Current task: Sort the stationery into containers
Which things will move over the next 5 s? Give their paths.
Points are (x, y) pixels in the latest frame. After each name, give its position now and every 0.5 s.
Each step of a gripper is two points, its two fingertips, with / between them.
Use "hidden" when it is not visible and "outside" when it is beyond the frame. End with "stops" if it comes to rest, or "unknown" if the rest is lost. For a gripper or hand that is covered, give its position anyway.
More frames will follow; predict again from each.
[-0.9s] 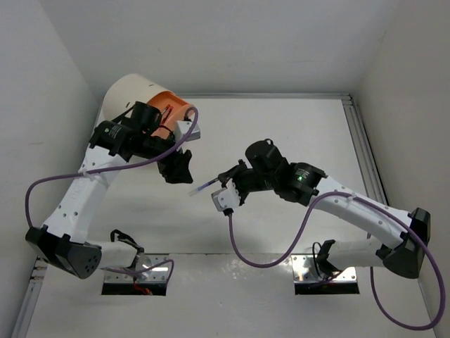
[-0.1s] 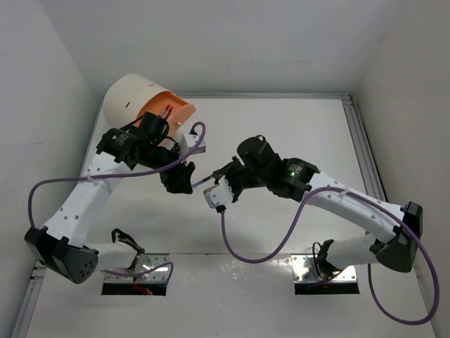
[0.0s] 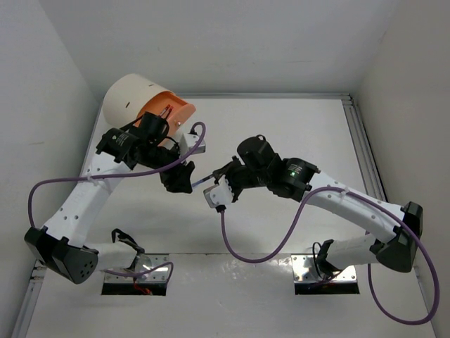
blue pen: (201, 182) (199, 155) (164, 103) (160, 104) (164, 118) (165, 119) (165, 119) (164, 119) (162, 119) (154, 114) hidden
orange drawer: (165, 119) (165, 119) (165, 119) (165, 119) (165, 119) (165, 119) (165, 119) (164, 119) (162, 119) (157, 117) (154, 115)
robot's left gripper: (188, 179)/(192, 190) (182, 167)/(183, 168) (151, 119)/(154, 120) (150, 115)/(152, 116) (147, 113)/(159, 119) (115, 84)/(122, 85) (109, 98)/(121, 99) (117, 102)/(127, 102) (120, 107)/(129, 107) (121, 108)/(130, 108) (125, 110)/(133, 110)
robot's right gripper: (213, 174)/(213, 174) (212, 179)/(205, 152) (224, 174)/(228, 147) (231, 167)/(241, 141) (233, 151)/(249, 131) (209, 121)/(212, 119) (199, 130)/(199, 130) (192, 125)/(192, 125) (179, 118)/(179, 118) (172, 113)/(172, 113) (164, 109)/(164, 109)

